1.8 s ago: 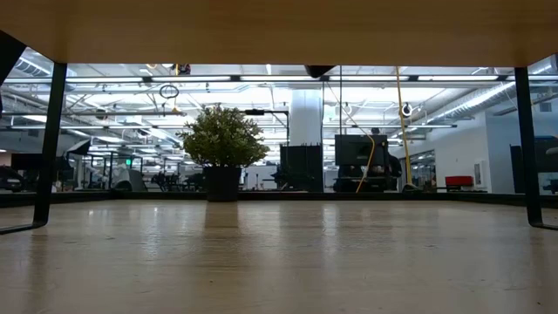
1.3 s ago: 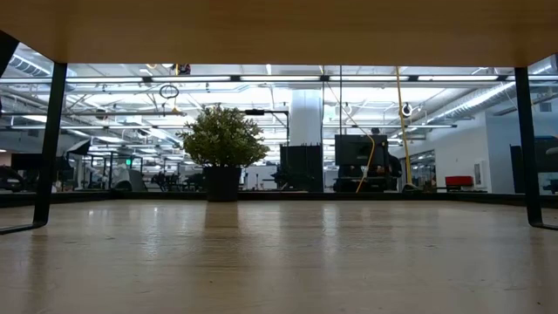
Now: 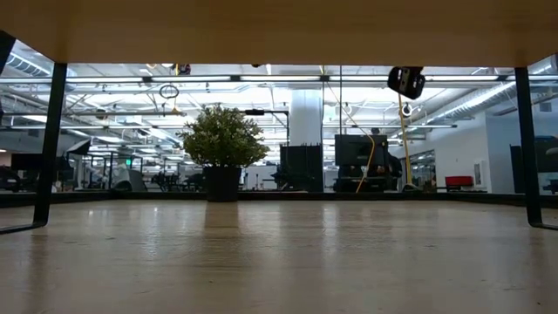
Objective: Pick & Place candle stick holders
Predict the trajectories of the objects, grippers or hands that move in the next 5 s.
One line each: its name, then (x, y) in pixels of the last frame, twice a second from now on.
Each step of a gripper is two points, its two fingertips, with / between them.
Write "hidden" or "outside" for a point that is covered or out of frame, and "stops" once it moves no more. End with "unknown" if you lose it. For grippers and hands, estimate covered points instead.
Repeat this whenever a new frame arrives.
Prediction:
left gripper: (301, 31)/(283, 31) (314, 42)/(296, 42) (315, 43)/(298, 43) (315, 45)/(300, 45) (315, 45)/(301, 45) (313, 44)/(300, 44) (312, 43)/(300, 43) (312, 43)/(300, 43) (312, 46)/(300, 46) (311, 51)/(299, 51) (310, 53)/(298, 53)
right gripper: (379, 54)/(394, 54) (384, 45)/(398, 45) (387, 38)/(400, 38) (390, 31)/(402, 31) (392, 26)/(402, 26) (392, 25)/(401, 25) (392, 24)/(401, 24) (394, 25)/(403, 25) (402, 31)/(409, 32) (418, 57)/(423, 61) (439, 90)/(445, 95)

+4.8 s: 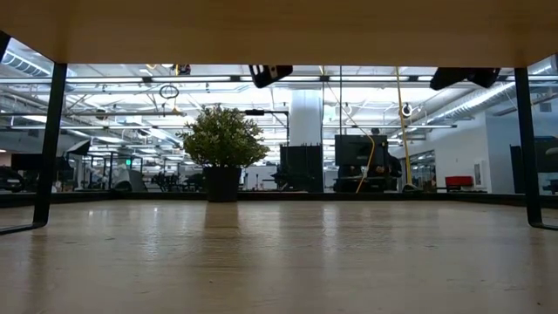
wooden shelf with black metal legs: (281, 40) (281, 40) (281, 40) (282, 40) (288, 39) (293, 38) stops
left gripper: (310, 52)/(298, 52) (310, 53)/(298, 53) (310, 53)/(298, 53) (311, 53)/(299, 53) (312, 52)/(299, 52) (312, 52)/(300, 52) (313, 55)/(301, 55) (314, 57)/(302, 57) (310, 50)/(298, 50) (291, 20)/(278, 20) (290, 15)/(277, 15)
right gripper: (430, 84)/(434, 89) (450, 87)/(458, 92) (464, 76)/(473, 82) (469, 73)/(476, 78) (471, 74)/(478, 78) (473, 74)/(480, 78) (472, 74)/(479, 78) (470, 74)/(477, 78) (455, 72)/(462, 76) (418, 75)/(424, 78) outside

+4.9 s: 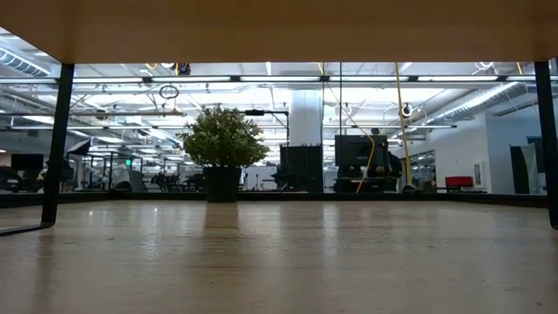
left gripper: (288, 13)/(275, 13) (302, 22)/(289, 22) (316, 31)/(303, 31) (330, 40)/(317, 40) (324, 39)/(312, 39) (323, 38)/(310, 38) (323, 38)/(310, 38) (329, 45)/(316, 45) (332, 48)/(318, 48) (333, 48)/(316, 48) (317, 31)/(300, 31)

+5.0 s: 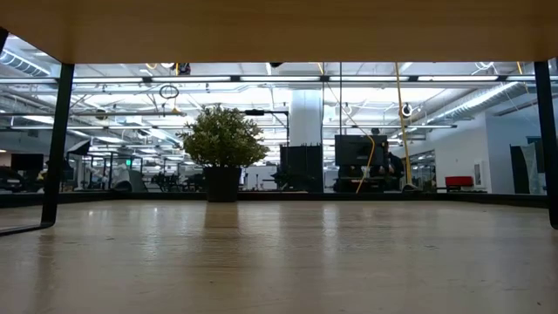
right gripper: outside (405, 42)/(417, 44) (404, 40)/(415, 42) (391, 36)/(401, 38) (384, 55)/(391, 56) (388, 65)/(394, 66) (405, 57)/(410, 58) (427, 42)/(431, 45) (440, 58)/(443, 62) (442, 89)/(444, 94) (439, 103)/(441, 108)

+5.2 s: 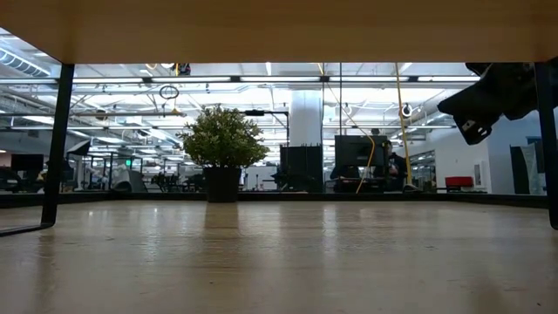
left gripper: outside outside outside outside outside (122, 55)/(120, 59) (125, 78)/(122, 81) (125, 90)/(123, 93) (126, 117)/(124, 121) stops

